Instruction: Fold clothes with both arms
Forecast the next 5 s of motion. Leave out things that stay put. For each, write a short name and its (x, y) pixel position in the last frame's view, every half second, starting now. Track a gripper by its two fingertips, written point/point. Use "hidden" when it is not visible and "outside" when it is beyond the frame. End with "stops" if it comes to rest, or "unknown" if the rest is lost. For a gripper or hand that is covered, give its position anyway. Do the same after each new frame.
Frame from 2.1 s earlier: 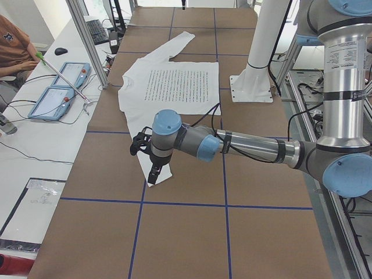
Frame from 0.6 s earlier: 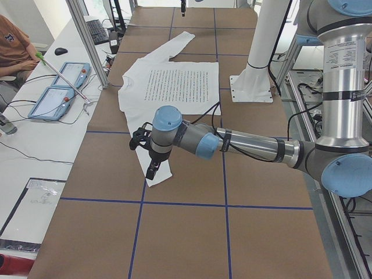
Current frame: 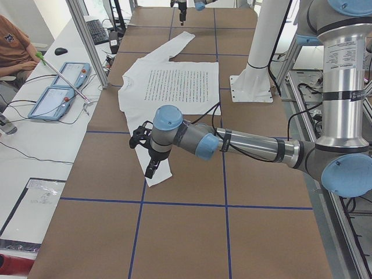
robot's right gripper: (183, 25)/(185, 21) (182, 30)/(185, 26) (183, 34)/(185, 29) (184, 35)/(186, 31) (185, 34)/(185, 33) (183, 32)/(183, 32) (172, 36)/(172, 36) (157, 41)/(158, 41) (152, 56)/(152, 56) (155, 81)/(155, 81) (158, 88)/(158, 88)

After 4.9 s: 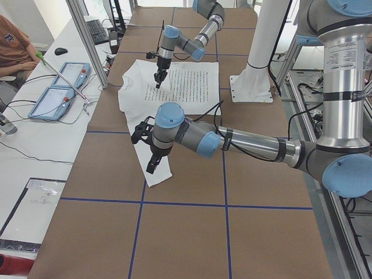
robot's left gripper: (152, 171)/(161, 153) (152, 172)/(162, 154) (152, 174)/(161, 157) (143, 186)/(150, 169) (142, 185)/(146, 170) (147, 183)/(151, 170) (150, 185)/(153, 173) (151, 187)/(153, 176) (151, 188)/(153, 179) (150, 187)/(151, 183) (149, 183)/(149, 183)
robot's right gripper: (158, 88)/(158, 88) (155, 90)/(157, 89) (151, 86)/(158, 84) (154, 61)/(163, 60) (157, 43)/(165, 42) (161, 40)/(168, 38) stops

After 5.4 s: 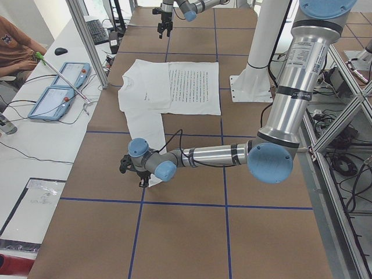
white long-sleeved printed shirt: (164, 99) (164, 99) (164, 99) (164, 99) (164, 99) (164, 99) (165, 98) (165, 97) (166, 93) (167, 90) (168, 88)
robot's left gripper: (147, 184)/(149, 179) (147, 186)/(150, 178) (148, 188)/(151, 179) (149, 188)/(151, 179) (149, 189)/(152, 180) (151, 187)/(153, 180) (152, 178)/(152, 178) (151, 147)/(151, 146) (161, 99)/(161, 98) (162, 64)/(162, 64) (161, 53)/(161, 53)
robot's right gripper: (161, 39)/(168, 37) (161, 39)/(168, 37) (162, 38)/(169, 36) (162, 38)/(169, 36) (163, 38)/(170, 36) (162, 37)/(169, 36) (163, 37)/(170, 35) (163, 36)/(170, 35) (164, 28)/(170, 27) (168, 23)/(173, 21) (169, 22)/(175, 20)

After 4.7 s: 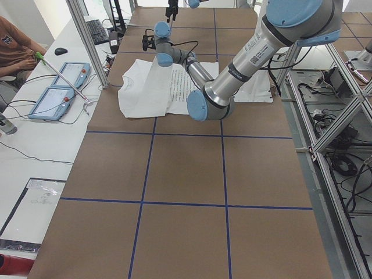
robot's left gripper: (160, 58)/(160, 58) (164, 54)/(164, 53) (170, 52)/(170, 52) (172, 52)/(172, 51) (173, 54)/(173, 44) (175, 62)/(175, 53) (177, 71)/(178, 61) (177, 73)/(178, 63) (176, 75)/(177, 65) (176, 76)/(177, 66) (178, 81)/(179, 71)
robot's right gripper: (168, 23)/(174, 21) (170, 22)/(175, 20) (170, 21)/(175, 20) (170, 21)/(176, 20) (172, 23)/(177, 21) (185, 38)/(191, 36) (207, 55)/(213, 53) (216, 62)/(222, 59) (216, 65)/(222, 62) (216, 64)/(220, 63) (218, 63)/(218, 63)

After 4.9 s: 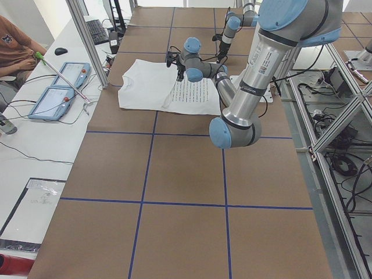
robot's left gripper: (177, 80)/(178, 70) (194, 95)/(193, 85) (217, 112)/(213, 103) (223, 115)/(218, 107) (222, 116)/(218, 109) (221, 117)/(218, 111) (220, 111)/(219, 110) (223, 101)/(223, 100) (235, 94)/(235, 94) (223, 86)/(223, 86) (184, 85)/(184, 85)
robot's right gripper: (218, 63)/(218, 63) (217, 62)/(217, 62) (215, 62)/(216, 62) (215, 61)/(215, 61) (215, 61)/(215, 61) (215, 61)/(215, 61) (215, 61)/(215, 61) (218, 59)/(218, 59) (225, 54)/(225, 54) (213, 46)/(213, 46) (182, 47)/(182, 47)

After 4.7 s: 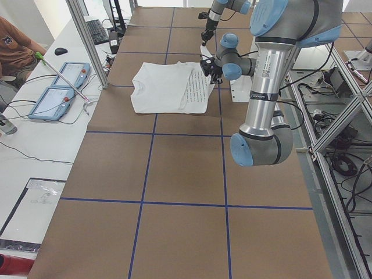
white long-sleeved printed shirt: (173, 86) (169, 86) (165, 86) (160, 87) stops
robot's left gripper: (212, 84)/(212, 83) (172, 88)/(172, 88) (151, 98)/(151, 97) (145, 103)/(145, 103) (140, 105)/(140, 104) (137, 107)/(137, 105) (138, 110)/(138, 104) stops
robot's right gripper: (204, 46)/(204, 46) (173, 47)/(174, 47) (157, 51)/(157, 51) (153, 56)/(153, 56) (151, 58)/(152, 57) (149, 57)/(153, 54) (168, 57)/(174, 55) (179, 61)/(186, 59) (180, 63)/(187, 61) (181, 64)/(186, 63) (184, 63)/(184, 63)

